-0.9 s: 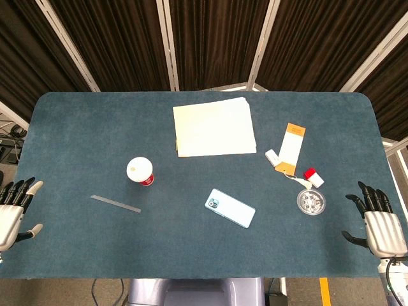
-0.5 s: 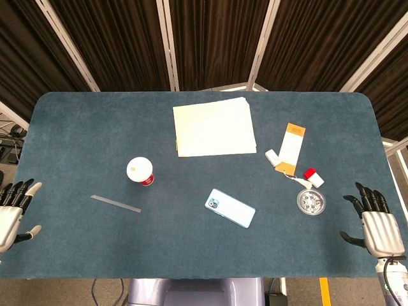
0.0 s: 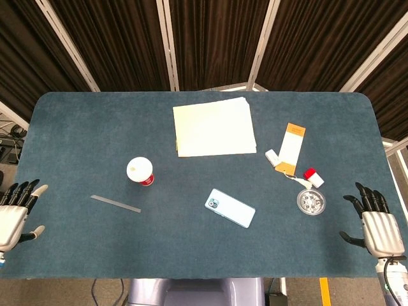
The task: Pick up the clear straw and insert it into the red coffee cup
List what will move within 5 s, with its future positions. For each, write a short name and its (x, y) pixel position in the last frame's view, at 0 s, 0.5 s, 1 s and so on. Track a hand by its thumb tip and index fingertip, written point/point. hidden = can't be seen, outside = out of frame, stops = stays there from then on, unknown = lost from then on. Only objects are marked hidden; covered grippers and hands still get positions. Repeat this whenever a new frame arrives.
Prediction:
clear straw: (116, 204) (116, 204) (116, 204) (116, 204) (116, 205) (116, 203) (116, 197) (123, 180) (130, 169) (134, 163) (134, 163)
left hand: (44, 227)/(47, 185) (63, 220)/(66, 207) (95, 214)/(98, 204) (115, 207)/(117, 202) (119, 208)/(121, 204) (119, 207)/(121, 203) (120, 201)/(120, 197) (127, 183)/(125, 178) (133, 170)/(131, 165) (136, 163)/(134, 159) (136, 163)/(134, 159)

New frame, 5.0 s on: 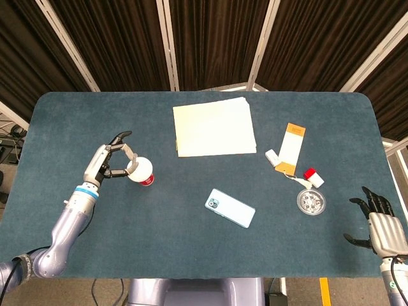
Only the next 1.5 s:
left hand: (136, 163)/(134, 159) (135, 164)/(132, 160) (135, 166)/(134, 153) (129, 166)/(129, 145)

